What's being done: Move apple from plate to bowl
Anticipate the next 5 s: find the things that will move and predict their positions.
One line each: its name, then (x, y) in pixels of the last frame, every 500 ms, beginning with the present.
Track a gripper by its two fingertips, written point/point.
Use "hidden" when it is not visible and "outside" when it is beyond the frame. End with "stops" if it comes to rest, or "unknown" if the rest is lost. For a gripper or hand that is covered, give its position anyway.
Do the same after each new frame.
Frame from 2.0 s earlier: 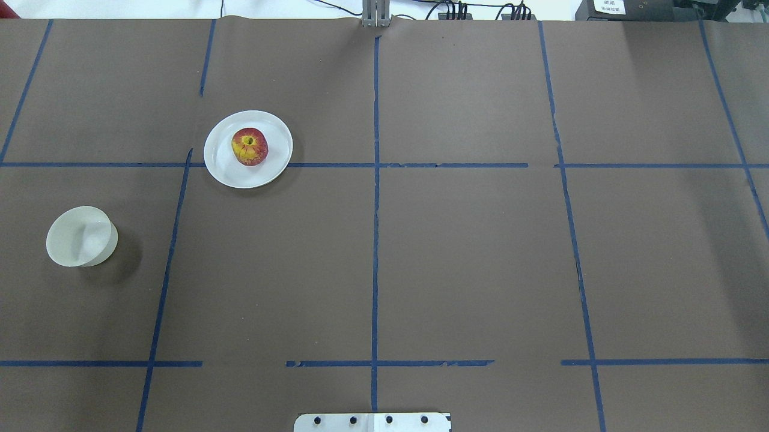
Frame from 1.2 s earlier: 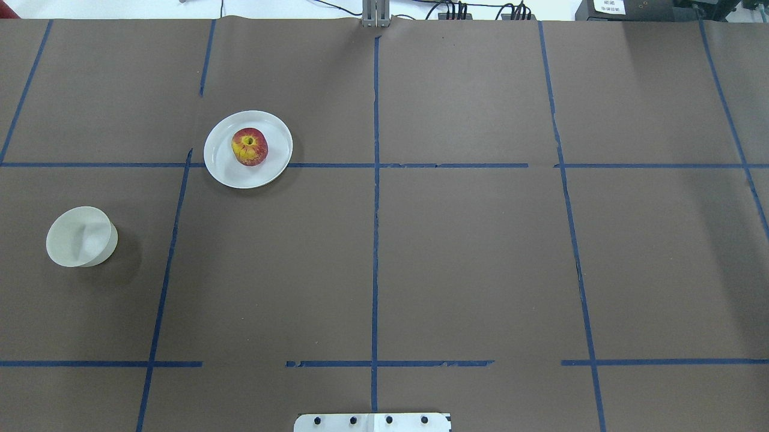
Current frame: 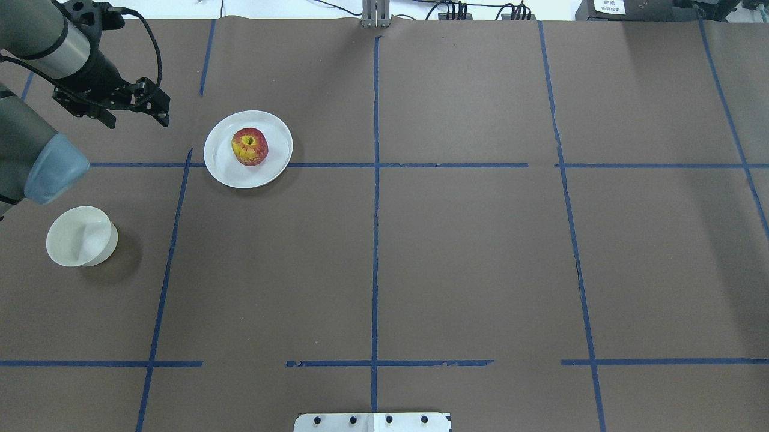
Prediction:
red and yellow apple: (250, 146) (250, 146) (250, 146) (250, 146) (250, 146) (245, 147) (207, 147) (169, 148) (118, 170) (69, 209) (65, 224)
robot's left gripper: (117, 123)/(166, 122) (178, 142)/(224, 141) (207, 132)/(252, 130) (221, 132)/(263, 128) (229, 144)/(271, 141) (232, 149)/(271, 146) (230, 140)/(262, 138) (180, 124)/(216, 125) (99, 171)/(135, 172) (52, 208)/(88, 207) (52, 223)/(87, 221)

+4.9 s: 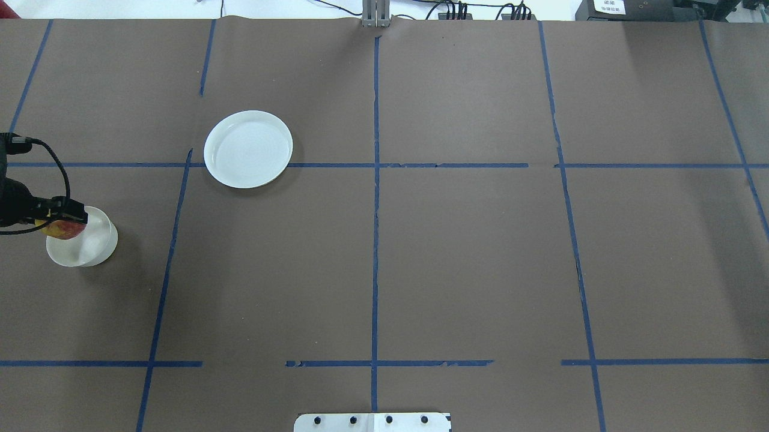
red and yellow apple: (63, 221) (71, 235) (76, 243) (83, 244) stops
robot's left gripper: (50, 219)/(85, 217) (60, 235)/(95, 233) (65, 241)/(98, 240) (59, 239)/(103, 237) (54, 222)/(97, 221) (3, 176)/(46, 185) outside outside outside outside outside

